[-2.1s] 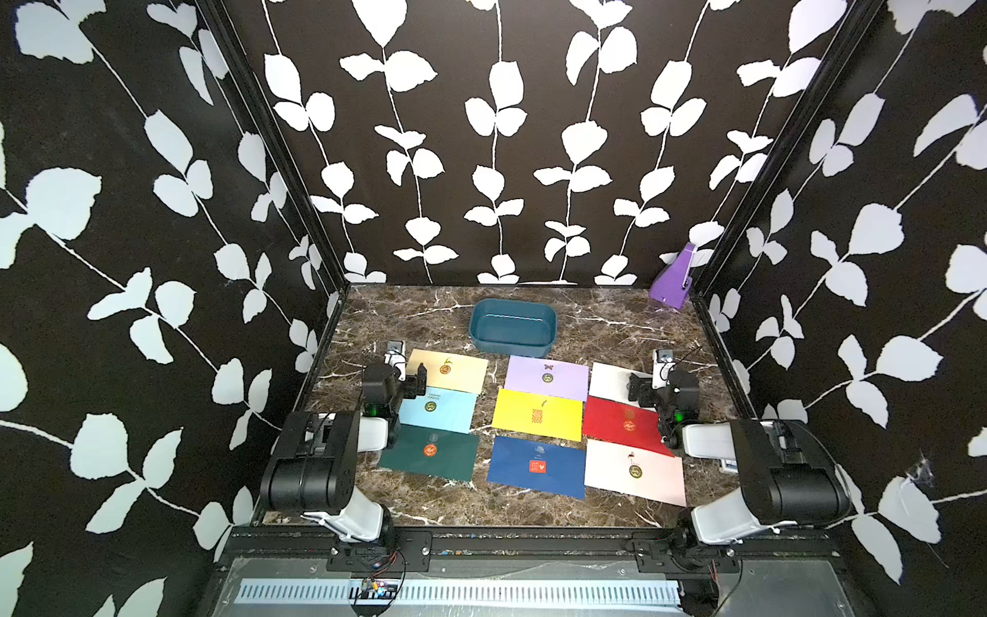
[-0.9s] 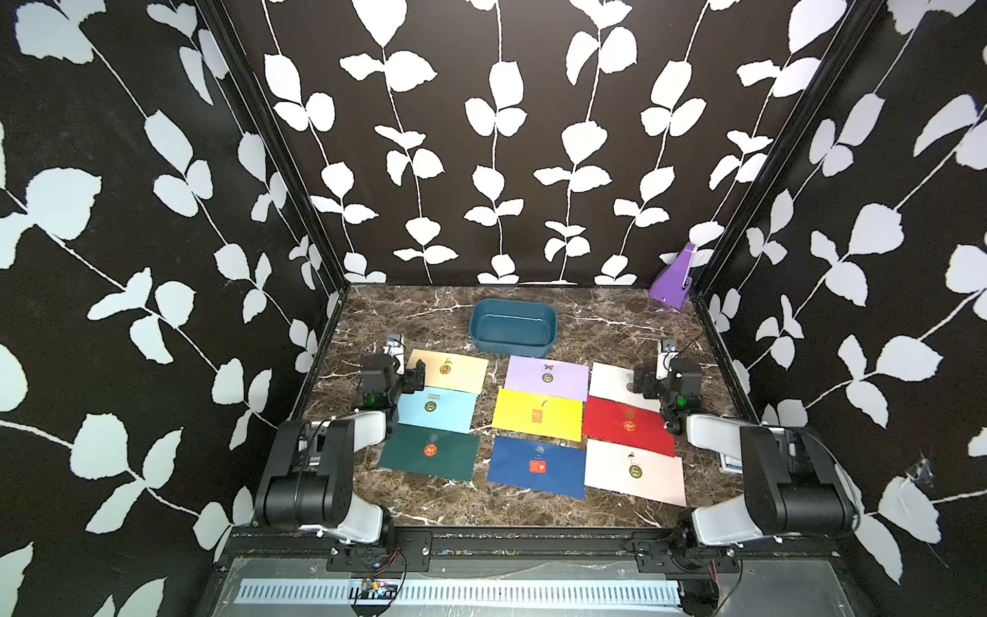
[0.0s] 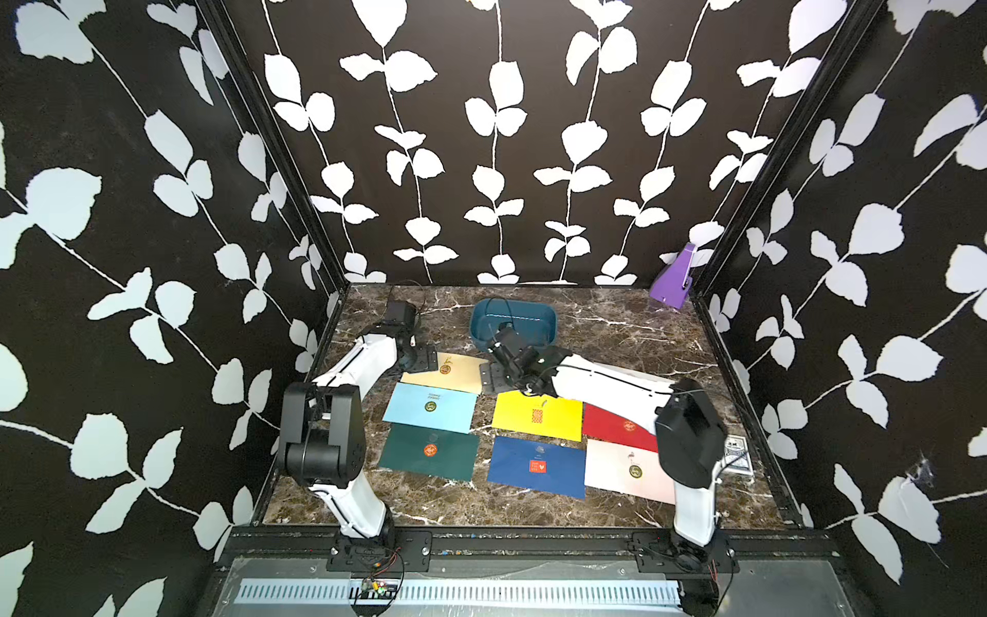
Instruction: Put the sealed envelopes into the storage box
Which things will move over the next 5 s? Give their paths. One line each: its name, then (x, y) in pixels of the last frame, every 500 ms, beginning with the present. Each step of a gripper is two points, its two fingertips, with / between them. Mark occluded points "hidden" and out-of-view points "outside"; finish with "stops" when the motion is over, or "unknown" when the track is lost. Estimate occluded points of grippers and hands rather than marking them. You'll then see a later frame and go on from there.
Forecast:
robot's left gripper: (394, 369)/(431, 364) (406, 369)/(439, 364) (409, 373)/(441, 367) (401, 360)/(433, 358) (406, 371)/(438, 368) (413, 371)/(443, 366) (418, 372)/(447, 367) (407, 349)/(439, 342) (439, 330)/(459, 330) (452, 335)/(468, 340) (444, 343)/(458, 348)
robot's right gripper: (488, 375)/(524, 370) (460, 377)/(494, 381) (457, 374)/(490, 383) (457, 372)/(490, 383) (455, 370)/(487, 380) (452, 368)/(484, 378) (454, 367)/(475, 374) stops

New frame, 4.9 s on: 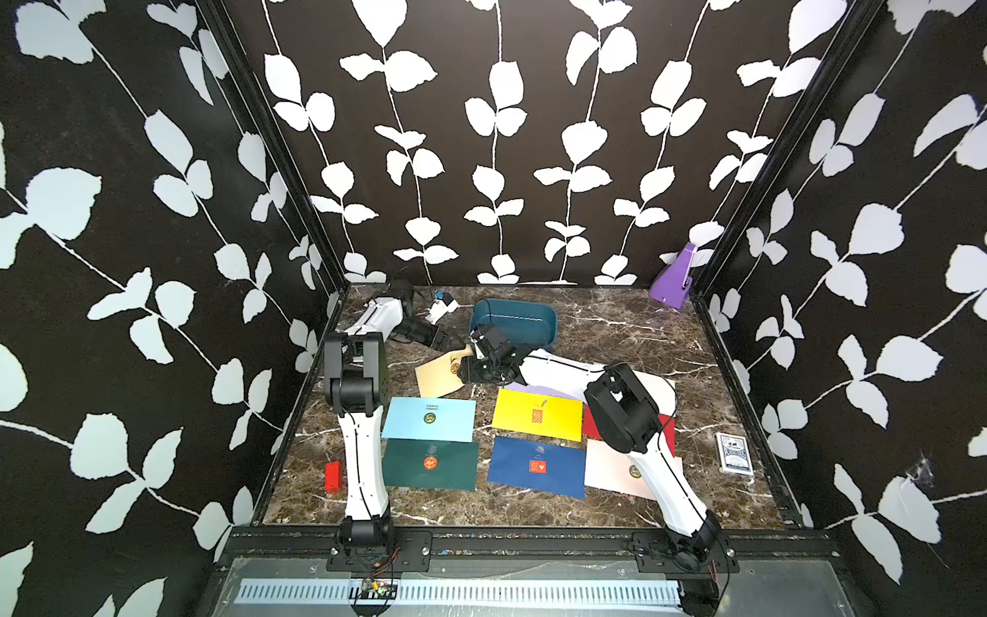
tan envelope: (450, 369) (449, 370) (446, 372) (445, 370) (443, 367) (430, 349) (434, 326) (450, 316) (458, 316) (460, 330) (457, 339)
teal storage box: (512, 327) (512, 327) (512, 327) (512, 327) (513, 326) (514, 325) (514, 325) (511, 325) (502, 329) (473, 345) (460, 352)
robot's left gripper: (450, 342)/(463, 346) (433, 347)/(446, 350) (448, 345)/(458, 350) (449, 355)/(455, 358) (448, 350)/(449, 351) (434, 329)/(434, 329) (429, 303)/(430, 304) (452, 298)/(453, 298) (465, 298)/(465, 299) (472, 313)/(472, 313) (462, 321)/(462, 321)
robot's right gripper: (459, 372)/(477, 373) (458, 374)/(476, 373) (456, 374)/(473, 371) (457, 372)/(474, 369) (457, 369)/(479, 365) (468, 341)/(496, 338) (552, 328)/(572, 332) (549, 337)/(562, 339) (542, 333)/(547, 334) (506, 342)/(509, 342) (503, 343)/(505, 343)

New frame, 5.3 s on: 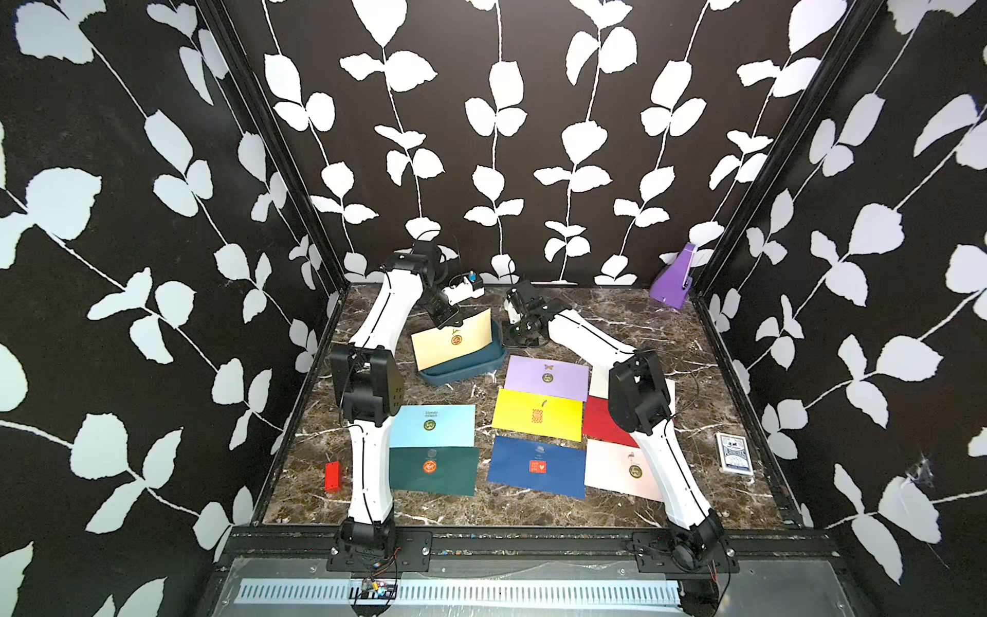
robot's left gripper: (460, 324)/(461, 324) (464, 319)/(464, 319) (452, 318)/(456, 324) (450, 294)/(463, 302) (503, 340)/(524, 346) (511, 371)/(531, 376) (504, 370)/(525, 373) (505, 374)/(525, 378) (506, 375)/(526, 378) (509, 375)/(529, 378) (523, 358)/(540, 361)
robot's right gripper: (503, 343)/(505, 343) (501, 343)/(503, 343) (497, 344)/(500, 344) (488, 344)/(505, 346) (542, 339)/(576, 347) (555, 370)/(590, 376) (553, 376)/(587, 383) (557, 376)/(590, 383) (552, 377)/(585, 384) (542, 369)/(573, 376) (546, 373)/(569, 375)

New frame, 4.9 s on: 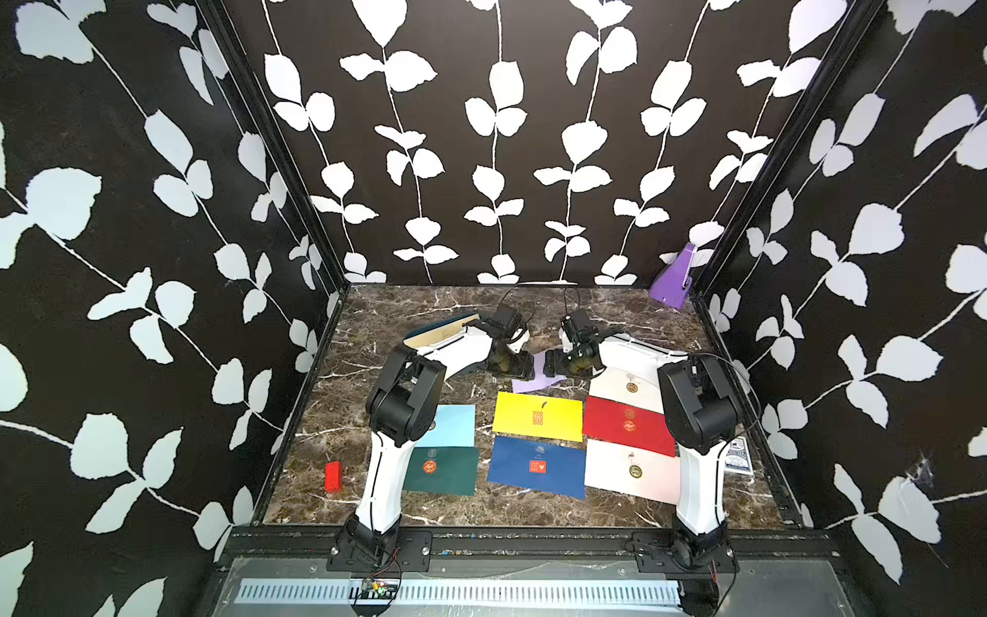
lavender envelope: (546, 370) (544, 370) (544, 371) (543, 372) (541, 374) (541, 375) (541, 371) (534, 342) (490, 316) (459, 320) (445, 325)
robot's left gripper: (515, 375)/(533, 377) (534, 337)/(546, 343) (531, 344)/(542, 352) (536, 348)/(546, 356) (536, 354)/(545, 362) (540, 358)/(542, 361) (540, 356)/(540, 356) (535, 328)/(535, 328) (489, 294)/(489, 294) (449, 307)/(449, 307) (442, 308)/(442, 308)
robot's right gripper: (544, 372)/(569, 375) (546, 374)/(569, 375) (546, 375)/(569, 374) (544, 375)/(566, 373) (543, 374)/(564, 372) (542, 375)/(564, 372) (547, 371)/(575, 367) (566, 346)/(598, 344) (542, 345)/(564, 345) (505, 338)/(516, 339) (490, 335)/(500, 336)

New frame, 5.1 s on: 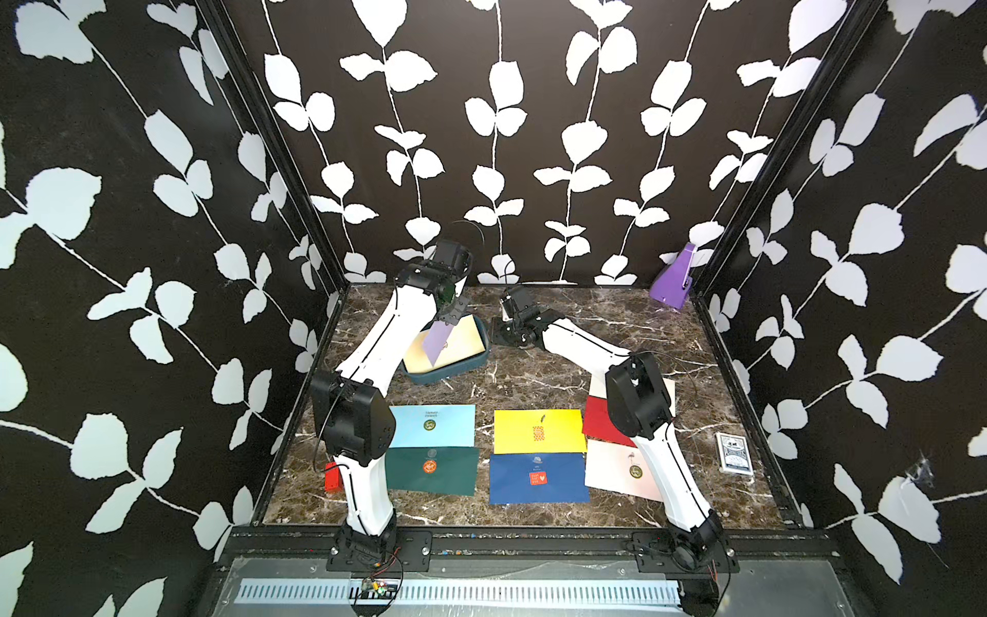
tan envelope: (443, 346) (459, 347) (475, 348) (488, 349) (493, 350) (492, 353) hidden hidden hidden hidden hidden
lavender envelope: (443, 325) (451, 329) (460, 333) (472, 337) (498, 342) (487, 349) stops
teal storage box: (444, 349) (460, 350) (476, 352) (490, 353) (495, 353) (493, 358) (492, 354) (490, 350) stops
robot's left gripper: (441, 308)/(442, 308) (439, 308)/(439, 308) (448, 311)/(448, 311) (475, 323)/(475, 323) (496, 327)/(496, 327) (486, 332)/(486, 332) (483, 332)/(485, 336) (475, 299)/(486, 311) (471, 313)/(486, 319) (520, 340)/(537, 346) (541, 370)/(557, 375)
robot's right gripper: (488, 333)/(498, 335) (481, 334)/(491, 335) (493, 342)/(495, 342) (537, 344)/(539, 344) (538, 345)/(540, 345) (537, 348)/(539, 348) (536, 350)/(538, 350) (535, 347)/(538, 348) (529, 346)/(552, 355) (612, 368)/(648, 378) (606, 389)/(638, 392)

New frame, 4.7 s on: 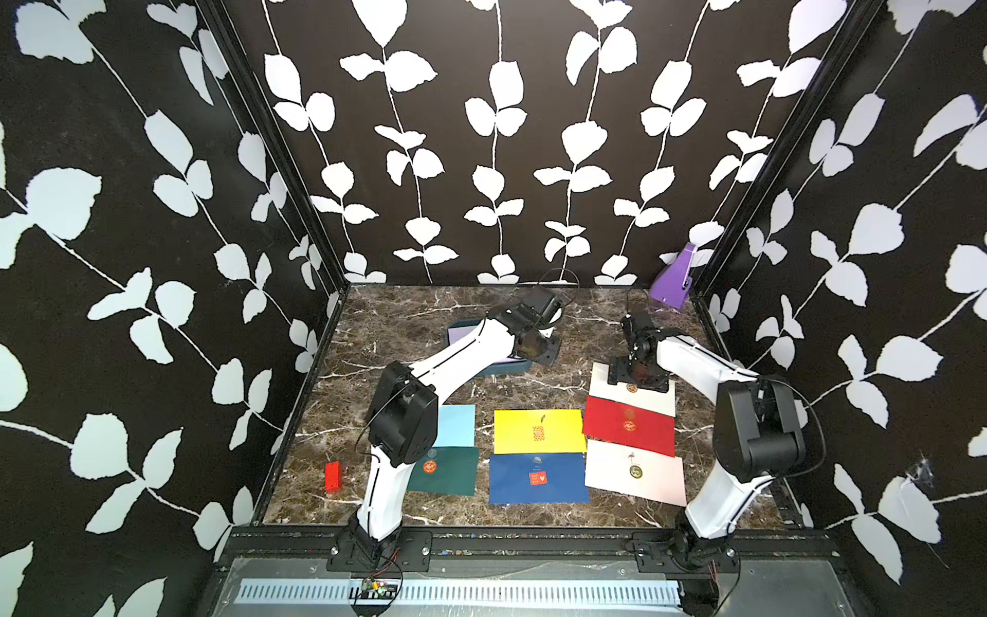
cream envelope: (632, 389) (618, 381) (592, 375) (592, 375) (592, 375) (592, 375) (594, 375) (593, 372) (587, 364) (566, 355) (566, 355)
robot's left gripper: (538, 350)/(554, 355) (540, 373)/(556, 377) (549, 368)/(565, 370) (554, 359)/(571, 362) (550, 362)/(566, 366) (554, 364)/(570, 369) (556, 366)/(572, 370) (558, 367)/(573, 371) (561, 370)/(576, 374) (564, 363)/(579, 368) (551, 360)/(566, 365)
robot's right gripper: (616, 381)/(652, 387) (594, 382)/(623, 385) (579, 372)/(610, 371) (607, 374)/(640, 386) (602, 378)/(633, 394) (600, 378)/(632, 394) (599, 379)/(631, 393) (598, 377)/(629, 392) (592, 369)/(618, 380) (590, 368)/(612, 375) (580, 365)/(611, 374)

